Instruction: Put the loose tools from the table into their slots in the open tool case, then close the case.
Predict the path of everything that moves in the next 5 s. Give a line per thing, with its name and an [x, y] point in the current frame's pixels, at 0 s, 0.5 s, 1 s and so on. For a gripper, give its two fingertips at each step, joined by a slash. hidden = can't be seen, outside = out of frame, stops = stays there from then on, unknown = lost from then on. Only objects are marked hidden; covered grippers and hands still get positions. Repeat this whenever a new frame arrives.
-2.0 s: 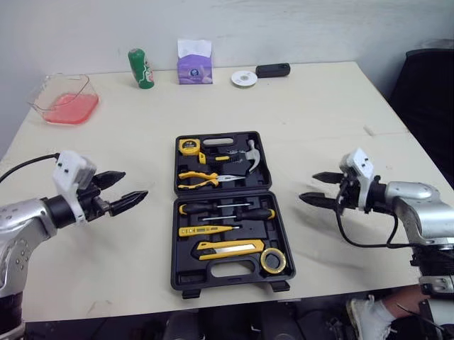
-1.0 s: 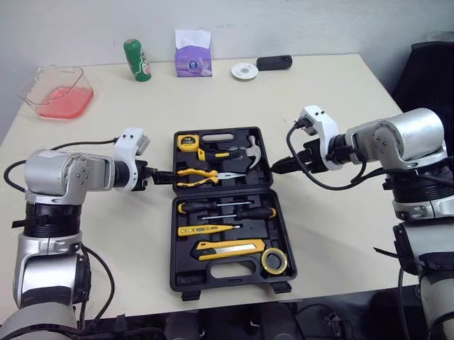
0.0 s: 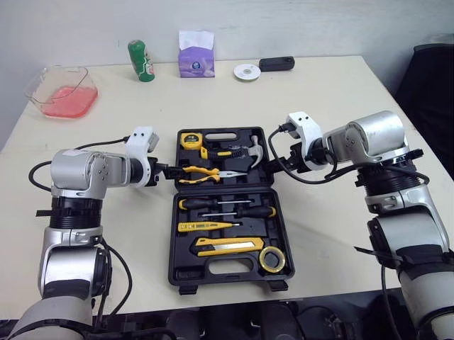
black tool case: [228, 208] [227, 207] [228, 202] [227, 185] [219, 161] [219, 186] [225, 201] [227, 203] stops
left gripper: [189, 171]/[189, 175] [190, 170]/[190, 174] [190, 168]/[190, 172] [184, 160]/[185, 164] [170, 143]/[173, 147] [162, 161]/[167, 168] [118, 178]/[142, 198] [120, 176]/[144, 198] [137, 170]/[155, 188] [161, 164]/[165, 170] [181, 166]/[182, 170]
right gripper: [262, 166]/[262, 170] [261, 166]/[261, 170] [260, 161]/[260, 165] [260, 151]/[259, 156] [260, 140]/[258, 145] [269, 155]/[264, 160] [304, 163]/[290, 186] [313, 176]/[299, 199] [312, 192]/[301, 208] [303, 212]/[300, 218] [291, 242]/[289, 246]

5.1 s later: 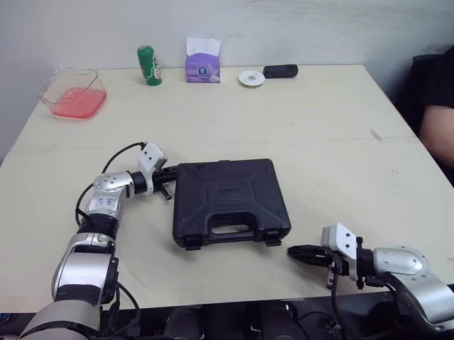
black tool case: [229, 203] [235, 205] [239, 204] [244, 204] [242, 204] [236, 203] [229, 202] [230, 202] [232, 201] stops
left gripper: [184, 167]/[185, 171] [186, 176]/[187, 181] [184, 181]/[185, 184] [183, 185]/[184, 188] [188, 187]/[189, 191] [197, 189]/[198, 193] [185, 191]/[186, 195] [177, 180]/[178, 183] [234, 172]/[235, 177] [267, 171]/[268, 174] [272, 170]/[273, 174]
right gripper: [288, 248]/[287, 252] [277, 236]/[275, 239] [283, 228]/[282, 231] [290, 219]/[289, 223] [290, 207]/[288, 211] [285, 192]/[283, 195] [274, 203]/[272, 206] [298, 208]/[296, 212] [311, 210]/[309, 213] [306, 202]/[303, 205] [302, 197]/[299, 200]

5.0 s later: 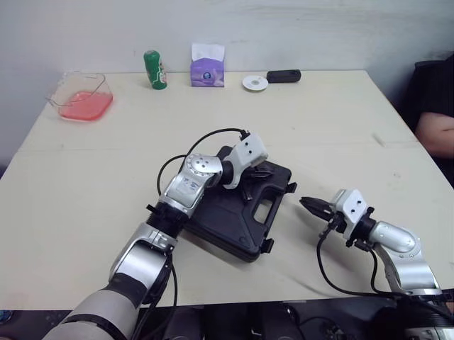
left gripper: [272, 170]/[273, 174] [273, 172]/[274, 175] [273, 173]/[274, 177] [274, 175]/[275, 178] [276, 182]/[276, 186] [278, 194]/[278, 198] [266, 210]/[265, 215] [253, 235]/[253, 239] [246, 240]/[245, 244] stops
right gripper: [302, 197]/[299, 200] [297, 194]/[295, 197] [293, 190]/[291, 193] [289, 187]/[287, 190] [290, 186]/[288, 189] [303, 190]/[301, 194] [311, 213]/[309, 217] [297, 242]/[295, 246] [284, 252]/[283, 256] [273, 256]/[272, 260] [265, 251]/[264, 255]

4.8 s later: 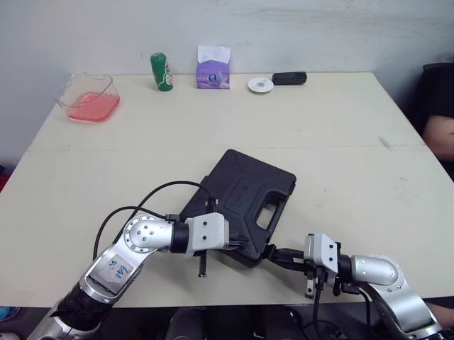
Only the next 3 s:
left gripper: [249, 239]/[248, 244] [249, 239]/[248, 243] [249, 238]/[248, 242] [249, 238]/[249, 242] [248, 236]/[247, 239] [245, 234]/[244, 238] [172, 202]/[175, 211]
right gripper: [266, 251]/[265, 256] [263, 250]/[262, 254] [260, 246]/[259, 251] [267, 251]/[266, 255] [263, 251]/[262, 256] [267, 249]/[267, 253] [321, 216]/[319, 226]

